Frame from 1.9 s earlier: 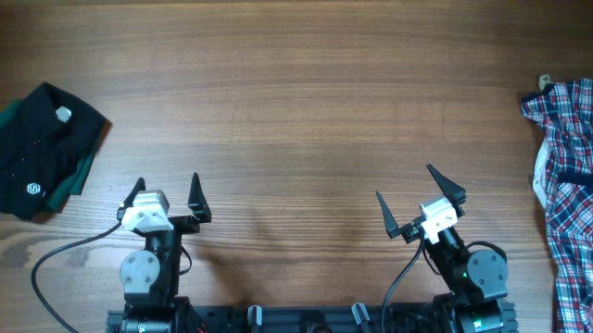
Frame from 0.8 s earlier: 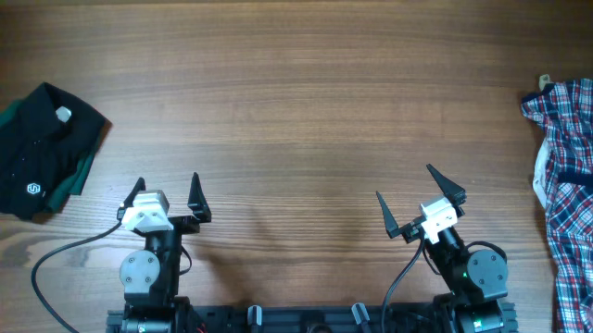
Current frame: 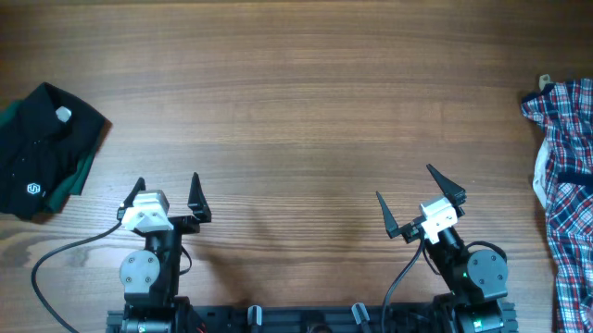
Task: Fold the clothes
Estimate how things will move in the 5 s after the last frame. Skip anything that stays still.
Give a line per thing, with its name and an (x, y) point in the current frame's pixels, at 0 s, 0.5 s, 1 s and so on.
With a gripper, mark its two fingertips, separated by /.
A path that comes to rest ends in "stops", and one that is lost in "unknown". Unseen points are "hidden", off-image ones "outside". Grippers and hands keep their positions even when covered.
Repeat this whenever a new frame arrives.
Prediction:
robot's right gripper: (380, 193)/(427, 167) (380, 193)/(427, 166) (432, 184)/(501, 160) (470, 166)/(552, 145) (509, 50)/(584, 59) (545, 80)/outside (527, 108)/(575, 111) (511, 114)/(553, 118) (529, 115)/(536, 116) (527, 128)/(550, 130) (565, 99)/(566, 99)

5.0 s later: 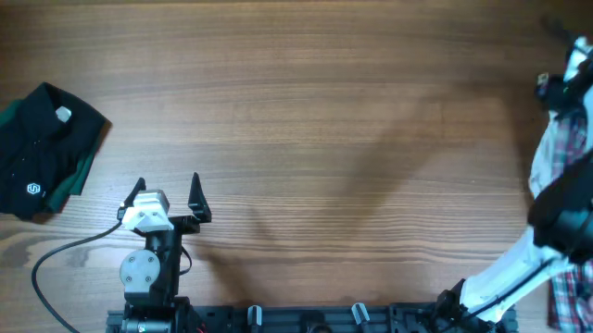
red and navy plaid dress: (574, 192) (549, 162) (448, 118) (364, 130) (330, 134) (330, 133) (331, 132) (332, 131) (332, 130) (320, 115) (322, 110)
robot's left gripper: (143, 179)/(193, 174) (143, 179)/(193, 174) (143, 179)/(193, 174) (143, 179)/(193, 174) (136, 165)/(190, 164) (205, 111)/(247, 111) (260, 127)/(297, 152) (238, 108)/(280, 128) (262, 103)/(262, 103) (212, 20)/(212, 20) outside
robot's right gripper: (565, 99)/(566, 99) outside outside (298, 22)/(298, 22) (302, 28)/(302, 28) (307, 18)/(308, 18) (310, 17)/(310, 16) (310, 18)/(311, 18) (311, 17)/(311, 17) (332, 13)/(333, 13) outside

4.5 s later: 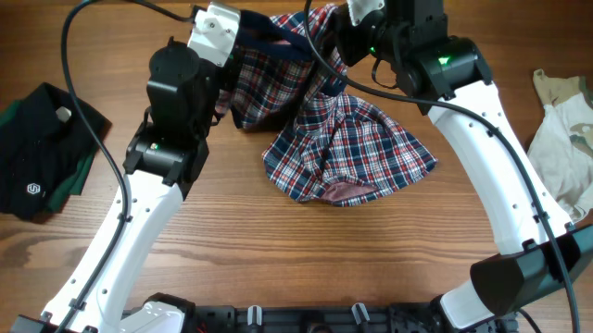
robot's left gripper: (212, 20)/(212, 20) outside (196, 5)/(196, 5) outside (199, 35)/(200, 35) outside (183, 31)/(183, 31) (187, 74)/(187, 74) (181, 71)/(185, 71) stops
robot's right gripper: (332, 13)/(333, 13) outside outside (335, 2)/(335, 2) (331, 33)/(331, 33) outside (302, 37)/(302, 36) (263, 96)/(263, 96) (285, 101)/(309, 88) (387, 147)/(388, 147) (403, 150)/(403, 150)

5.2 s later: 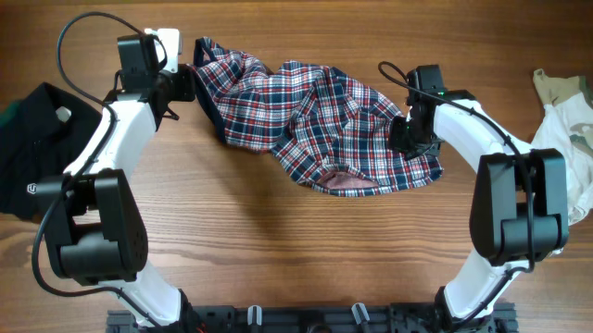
red and navy plaid dress: (322, 123) (327, 107) (331, 106) (330, 107) (329, 107) (329, 107) (331, 105) (334, 103) (335, 98) stops
robot's left gripper: (179, 74)/(187, 75) (178, 73)/(187, 74) (158, 49)/(195, 51) (240, 137)/(277, 125) (234, 141)/(272, 133) (234, 143)/(268, 137) (235, 139)/(255, 136) (247, 126)/(247, 126) (236, 22)/(236, 22) stops
robot's right gripper: (402, 148)/(402, 148) (445, 84)/(446, 84) (429, 104)/(431, 104) (412, 119)/(417, 121) (411, 119)/(419, 121) (410, 119)/(420, 121) (409, 119)/(421, 121) (410, 120)/(421, 122) (395, 131)/(410, 136) (357, 151)/(376, 158) (370, 157)/(371, 157)

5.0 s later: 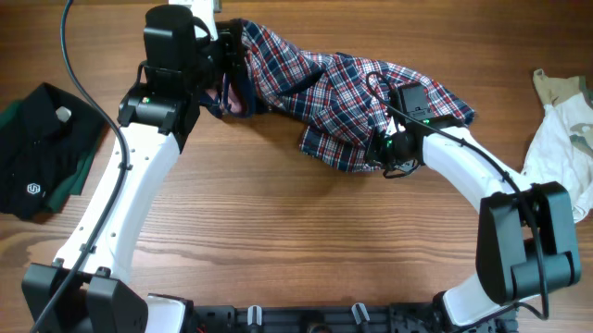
red and navy plaid dress: (337, 98) (331, 97) (326, 95) (320, 93) (317, 102) (317, 102) (317, 102) (317, 102) (317, 102) (318, 101) (310, 89)
robot's left gripper: (237, 25)/(237, 25) (194, 24)/(194, 24) (196, 35)/(196, 35) (197, 38)/(198, 38) (182, 72)/(205, 65) (170, 87)/(191, 79) (174, 93)/(192, 86) (179, 106)/(197, 98) (185, 111)/(201, 104) (198, 92)/(198, 92) (181, 38)/(181, 38)
robot's right gripper: (370, 157)/(371, 157) (457, 84)/(458, 84) (431, 71)/(444, 73) (413, 129)/(442, 140) (399, 138)/(425, 148) (396, 134)/(422, 144) (392, 139)/(395, 141) (392, 140)/(395, 142) (391, 139)/(396, 142) (393, 140)/(393, 141) (425, 73)/(425, 73)

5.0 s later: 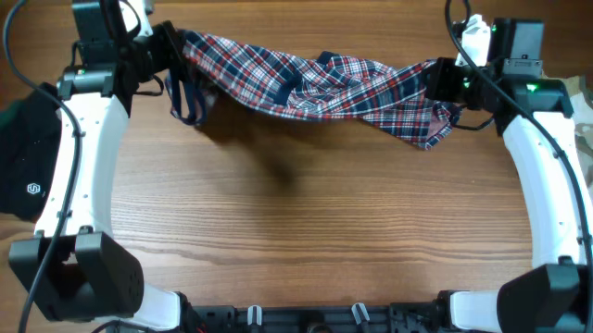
red and navy plaid dress: (310, 89) (302, 72) (309, 93) (320, 95) (320, 25) (303, 24) (300, 63) (305, 82) (311, 91) stops
robot's left gripper: (181, 38)/(181, 38) (148, 7)/(148, 7) (129, 21)/(129, 21) (102, 58)/(102, 58) outside (176, 15)/(176, 15) (197, 96)/(197, 96) (213, 124)/(213, 124) (216, 143)/(216, 143) (201, 121)/(236, 114) (147, 114)/(171, 96)
robot's right gripper: (425, 73)/(425, 73) (492, 15)/(493, 15) (519, 22)/(520, 22) (556, 62)/(557, 62) outside (435, 23)/(436, 24) (424, 106)/(424, 106) (417, 163)/(417, 164) (431, 174)/(432, 174) (431, 137)/(475, 145) (400, 98)/(436, 100)

